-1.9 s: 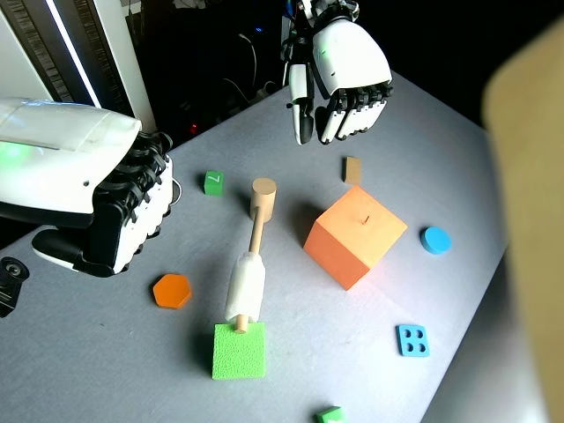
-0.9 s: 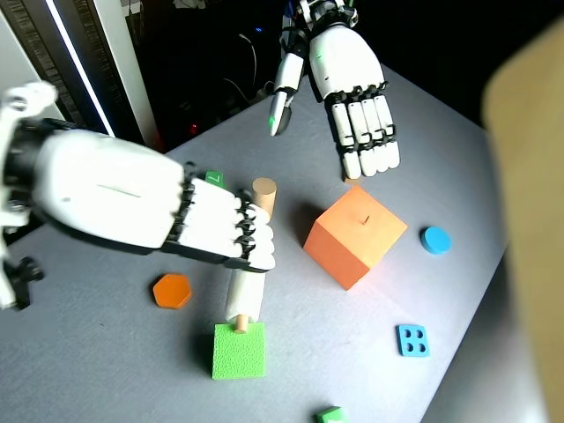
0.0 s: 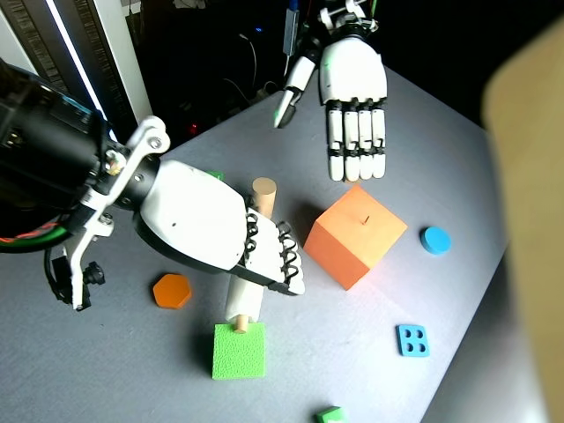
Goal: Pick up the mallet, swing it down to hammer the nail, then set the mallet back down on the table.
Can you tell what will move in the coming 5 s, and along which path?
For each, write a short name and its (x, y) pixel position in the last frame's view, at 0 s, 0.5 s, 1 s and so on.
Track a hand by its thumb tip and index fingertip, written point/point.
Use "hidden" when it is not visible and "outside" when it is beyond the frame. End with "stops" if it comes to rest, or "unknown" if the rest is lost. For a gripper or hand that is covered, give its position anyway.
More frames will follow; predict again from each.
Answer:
wooden mallet with white grip: (251, 256) (251, 256) (251, 256) (252, 256) (251, 256) (251, 256) (250, 256) (250, 256) (253, 256) (239, 252) (224, 248)
left robot hand: (225, 204)/(291, 244) (238, 225)/(298, 263) (243, 229)/(300, 263) (246, 236)/(298, 267) (248, 241)/(300, 271) (248, 244)/(301, 273) (248, 246)/(300, 275) (250, 248)/(285, 274) (254, 249)/(263, 263) (240, 245)/(248, 257) (227, 240)/(234, 251)
right robot hand: (277, 126)/(337, 179) (286, 135)/(340, 189) (284, 140)/(339, 193) (284, 143)/(341, 194) (281, 145)/(336, 196) (282, 148)/(339, 199) stops

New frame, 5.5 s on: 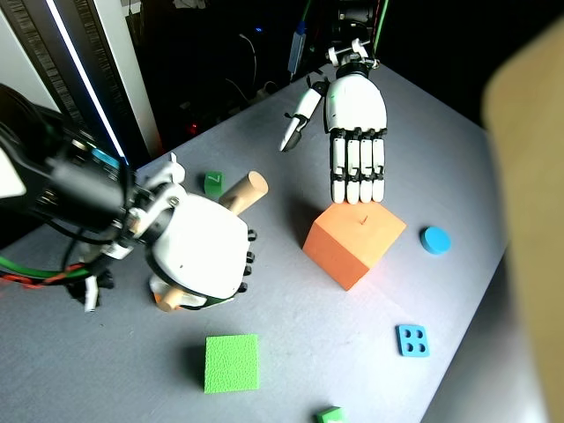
wooden mallet with white grip: (210, 244) (203, 256) (253, 255) (303, 222) (329, 224) (345, 233) (326, 253) (300, 256) (266, 243) (237, 223) (252, 227)
left robot hand: (213, 235)/(219, 245) (209, 243)/(215, 256) (257, 238)/(265, 253) (302, 209)/(309, 224) (325, 212)/(334, 226) (340, 220)/(349, 234) (323, 242)/(329, 255) (297, 244)/(305, 257) (265, 231)/(274, 244) (235, 213)/(245, 224) (250, 216)/(265, 228)
right robot hand: (282, 150)/(338, 202) (282, 150)/(339, 202) (284, 151)/(339, 202) (285, 150)/(339, 202) (285, 150)/(339, 202) (285, 150)/(339, 202) (284, 150)/(339, 202) (284, 149)/(339, 202) (284, 149)/(339, 202) (286, 148)/(342, 202) (296, 141)/(355, 196)

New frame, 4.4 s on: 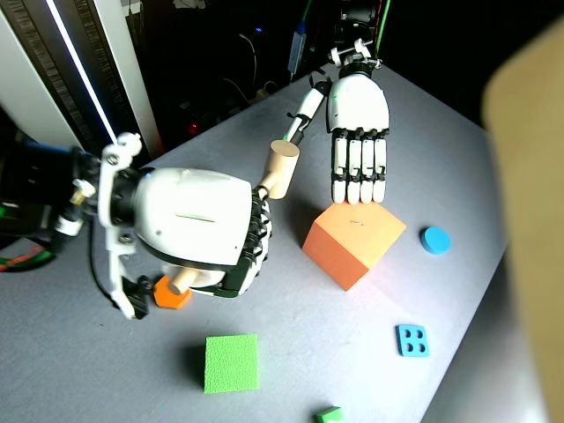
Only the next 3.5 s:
wooden mallet with white grip: (234, 222) (249, 226) (264, 230) (272, 256) stops
left robot hand: (233, 212)/(241, 223) (247, 215)/(261, 227) (261, 218)/(281, 232) (270, 219)/(300, 234) (264, 209)/(308, 238) (234, 186)/(287, 233) (208, 176)/(238, 222) (190, 187)/(193, 213)
right robot hand: (285, 149)/(339, 203) (294, 142)/(352, 197) (303, 136)/(365, 191) (308, 128)/(373, 183) (300, 123)/(358, 182) (297, 123)/(353, 183) (299, 126)/(348, 163) (314, 136)/(342, 148)

